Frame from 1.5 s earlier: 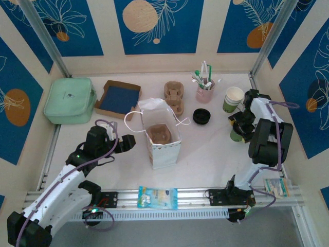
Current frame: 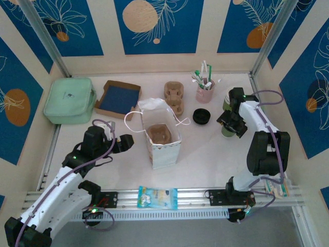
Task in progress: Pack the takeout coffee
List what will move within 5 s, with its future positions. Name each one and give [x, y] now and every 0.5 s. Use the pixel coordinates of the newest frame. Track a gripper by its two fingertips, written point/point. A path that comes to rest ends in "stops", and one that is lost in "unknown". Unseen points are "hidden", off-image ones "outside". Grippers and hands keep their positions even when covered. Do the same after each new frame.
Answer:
green coffee cup with black lid: [230, 128] [220, 117] [211, 105] [201, 96] [189, 97] [173, 105] [163, 112] [160, 117] [161, 119] [161, 123] [161, 125]
robot's left gripper: [119, 141]/[132, 138] [118, 138]/[131, 135] [109, 124]/[124, 122] [114, 114]/[129, 113] [120, 110]/[135, 110] [128, 109]/[143, 110] [134, 109]/[144, 110] [137, 111]/[142, 111] [137, 111]/[138, 111] [134, 109]/[143, 110] [139, 111]/[142, 111]
robot's right gripper: [224, 125]/[237, 135] [215, 110]/[230, 117] [206, 99]/[223, 103] [195, 98]/[213, 100] [184, 98]/[202, 96] [166, 108]/[184, 103] [157, 116]/[174, 110] [153, 120]/[171, 114] [152, 123]/[171, 117] [154, 124]/[172, 118] [154, 129]/[172, 123]

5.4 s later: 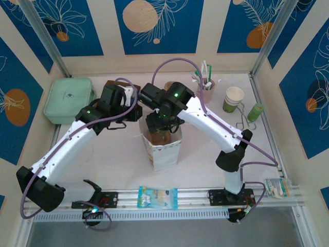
green coffee cup with black lid: [162, 126] [159, 129] [158, 129] [160, 133] [164, 137] [164, 135] [164, 132] [164, 137] [164, 139] stops
robot's right gripper: [156, 127]/[174, 121] [152, 132]/[170, 125] [152, 127]/[170, 121] [154, 139]/[171, 132] [158, 141]/[175, 135] [157, 141]/[175, 135] [157, 133]/[174, 127] [159, 140]/[176, 133] [158, 143]/[175, 137] [158, 144]/[174, 138] [159, 146]/[175, 139]

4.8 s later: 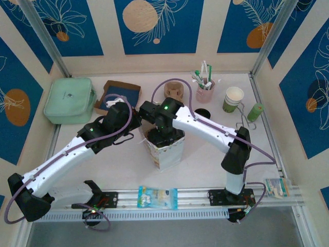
robot's right gripper: [158, 145]/[175, 138] [159, 146]/[176, 140] [159, 147]/[175, 141] [160, 148]/[176, 142] [159, 149]/[175, 143] [160, 150]/[176, 145] [162, 152]/[178, 146] stops

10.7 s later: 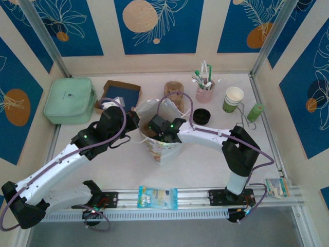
robot's left gripper: [136, 115]/[137, 115] [136, 116]/[137, 115] [136, 116]/[138, 115] [133, 118]/[140, 115] [131, 120]/[141, 116] [130, 120]/[141, 116] [128, 118]/[140, 114] [126, 119]/[140, 114] [124, 120]/[141, 114] stops
robot's right gripper: [156, 148]/[173, 144] [155, 147]/[173, 143] [155, 147]/[173, 143] [157, 148]/[174, 143] [158, 148]/[175, 142] [157, 147]/[175, 140] [157, 144]/[175, 138] [155, 140]/[174, 134] [154, 138]/[173, 131] [152, 136]/[172, 128] [152, 135]/[172, 127]

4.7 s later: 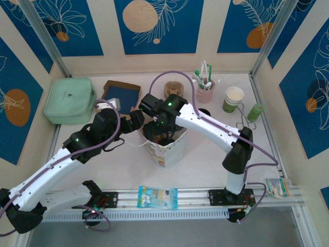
robot's left gripper: [123, 120]/[140, 114] [122, 119]/[139, 113] [121, 118]/[139, 113] [121, 118]/[138, 113] [120, 118]/[137, 112] [119, 118]/[136, 112] [118, 119]/[135, 113] [114, 120]/[131, 114] [111, 130]/[125, 120] [121, 137]/[134, 127] [127, 136]/[140, 126]
robot's right gripper: [152, 136]/[172, 128] [152, 135]/[172, 127] [152, 134]/[171, 126] [150, 132]/[170, 123] [149, 130]/[170, 121] [148, 126]/[169, 117] [149, 124]/[170, 114] [167, 113]/[189, 107] [195, 114]/[217, 114] [191, 127]/[212, 128] [183, 131]/[204, 131]

